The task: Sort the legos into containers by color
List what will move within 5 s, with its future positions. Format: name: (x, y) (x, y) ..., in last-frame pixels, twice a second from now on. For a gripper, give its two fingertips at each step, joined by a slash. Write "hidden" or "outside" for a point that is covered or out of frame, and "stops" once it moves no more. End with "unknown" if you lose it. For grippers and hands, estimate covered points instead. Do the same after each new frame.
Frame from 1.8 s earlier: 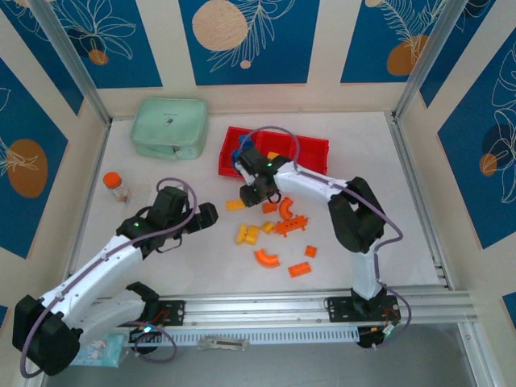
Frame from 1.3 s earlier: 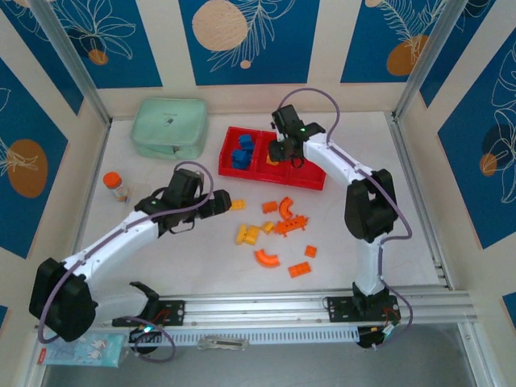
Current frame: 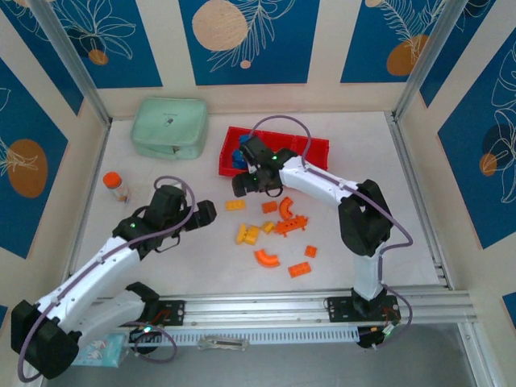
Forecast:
flat yellow rectangular brick: (235, 205) (235, 205) hidden hidden hidden (271, 159) (264, 157) hidden (263, 156) stops
robot's left gripper: (184, 218)/(211, 210) (172, 228)/(198, 218) (168, 231)/(195, 220) (167, 231)/(194, 220) (179, 229)/(205, 219) (196, 215)/(221, 206) (198, 211)/(223, 202) (187, 225)/(212, 215) (176, 233)/(201, 223) stops
robot's right gripper: (242, 189)/(266, 183) (224, 208)/(250, 204) (226, 206)/(248, 202) (228, 205)/(244, 201) (245, 179)/(261, 177) (266, 152)/(284, 149) (265, 156)/(286, 151) (241, 196)/(263, 186) (230, 228)/(247, 213) (232, 242)/(247, 227) (237, 240)/(247, 228)

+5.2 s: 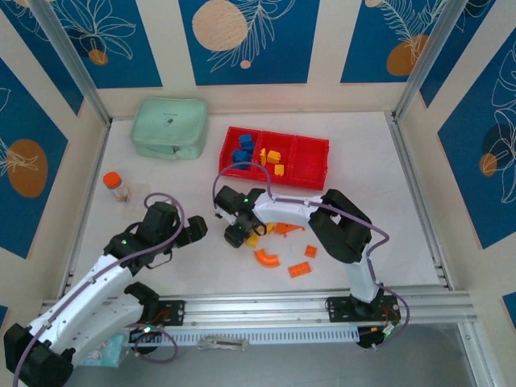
robot's left gripper: (175, 236)/(201, 225) (177, 235)/(203, 224) (192, 219)/(218, 210) (196, 212)/(222, 203) (190, 218)/(215, 209) (184, 230)/(209, 220) (185, 231)/(209, 221) (185, 231)/(210, 221) (185, 232)/(210, 221) (193, 219)/(218, 209) (203, 206)/(228, 197)
robot's right gripper: (237, 240)/(247, 228) (242, 219)/(253, 210) (264, 155)/(278, 151) (261, 153)/(281, 147) (252, 186)/(273, 178) (251, 221)/(269, 211) (262, 228)/(276, 220) (265, 229)/(275, 222) (269, 229)/(278, 224) (273, 175)/(283, 172) (271, 149)/(287, 146)

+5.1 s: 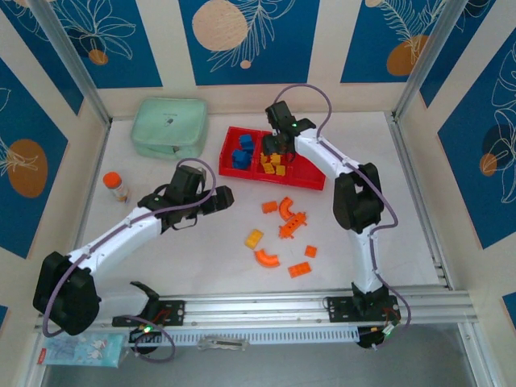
rounded yellow brick: (254, 239) (254, 239) (254, 239) (254, 239) (254, 239) (255, 242) hidden hidden (272, 159) hidden hidden
robot's left gripper: (203, 205)/(228, 197) (194, 212)/(219, 204) (184, 230)/(209, 221) (183, 231)/(208, 222) (183, 231)/(208, 221) (182, 231)/(207, 221) (181, 232)/(207, 222) (185, 226)/(211, 216) (195, 213)/(220, 204) (196, 211)/(221, 202) (198, 224)/(222, 216)
robot's right gripper: (270, 149)/(287, 145) (255, 194)/(276, 186) (247, 239)/(267, 223) (246, 242)/(262, 227) (247, 241)/(261, 228) (249, 244)/(263, 230) (252, 244)/(264, 232) (252, 191)/(267, 183) (260, 153)/(279, 146) (264, 163)/(288, 157) (265, 208)/(288, 201)

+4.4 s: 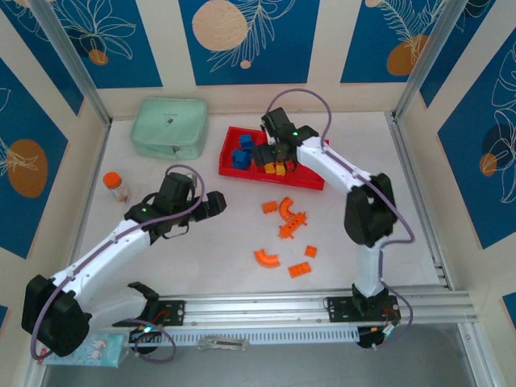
short orange rectangular brick: (269, 207) (269, 207) (269, 207) hidden hidden hidden (304, 163) hidden (304, 163) stops
robot's left gripper: (196, 211)/(221, 202) (197, 222)/(221, 214) (198, 224)/(221, 216) (196, 224)/(220, 215) (198, 225)/(222, 217) (222, 213)/(247, 208) (228, 208)/(252, 203) (218, 218)/(243, 214) (212, 221)/(236, 216) stops
robot's right gripper: (261, 159)/(284, 152) (267, 204)/(290, 198) (260, 214)/(282, 207) (261, 208)/(277, 203) (265, 200)/(277, 196) (298, 155)/(311, 155) (299, 154)/(319, 154) (294, 186)/(318, 188) (281, 218)/(307, 222) (286, 225)/(309, 229) (292, 222)/(315, 228)

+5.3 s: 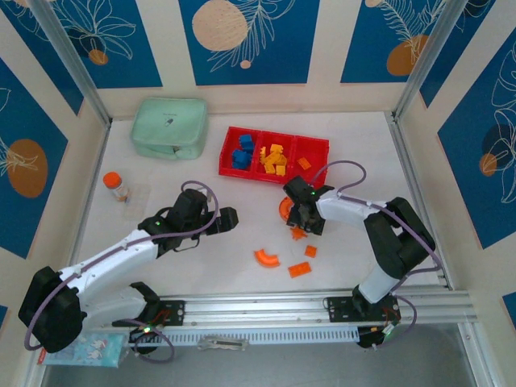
orange chassis brick with pegs: (302, 226) (305, 200) (307, 173) (308, 161) (309, 160) (309, 160) (309, 160) (309, 160) hidden (309, 160) hidden
curved orange tube piece: (285, 209) (285, 209) (285, 209) (285, 209) (285, 209) (285, 209) (285, 209) (287, 209) hidden hidden (305, 153)
robot's left gripper: (209, 223)/(234, 217) (210, 222)/(235, 217) (223, 206)/(249, 202) (228, 198)/(253, 194) (215, 209)/(241, 206) (207, 220)/(232, 214) (206, 219)/(231, 213) (206, 219)/(231, 213) (209, 215)/(234, 208) (225, 203)/(250, 198) (226, 202)/(251, 197)
robot's right gripper: (297, 223)/(314, 228) (305, 221)/(313, 223) (305, 169)/(312, 170) (301, 152)/(318, 155) (282, 195)/(304, 194) (273, 214)/(296, 209) (275, 212)/(294, 207) (282, 212)/(292, 210) (286, 190)/(295, 189) (300, 155)/(313, 155) (295, 160)/(314, 160)

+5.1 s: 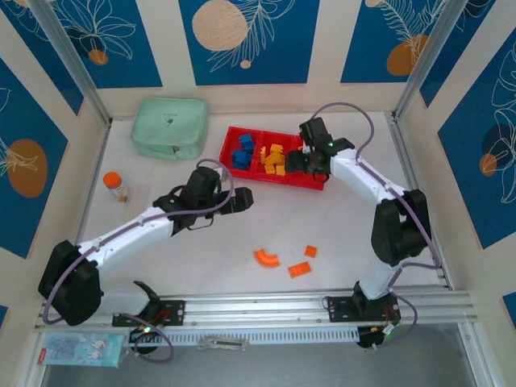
small orange square brick: (310, 252) (310, 252) (310, 252) hidden hidden hidden hidden hidden hidden (319, 152) (319, 152)
robot's left gripper: (224, 202)/(249, 197) (216, 219)/(241, 216) (222, 227)/(247, 223) (225, 229)/(249, 225) (225, 229)/(249, 225) (223, 228)/(248, 225) (229, 213)/(254, 211) (229, 204)/(255, 201) (231, 202)/(256, 199) (226, 209)/(251, 206) (225, 225)/(250, 222)
robot's right gripper: (292, 166)/(313, 166) (293, 215)/(317, 216) (304, 245)/(327, 249) (303, 249)/(320, 253) (304, 250)/(316, 253) (307, 248)/(316, 250) (307, 194)/(315, 196) (307, 153)/(316, 155) (303, 153)/(321, 157) (291, 191)/(312, 192) (290, 241)/(315, 241)

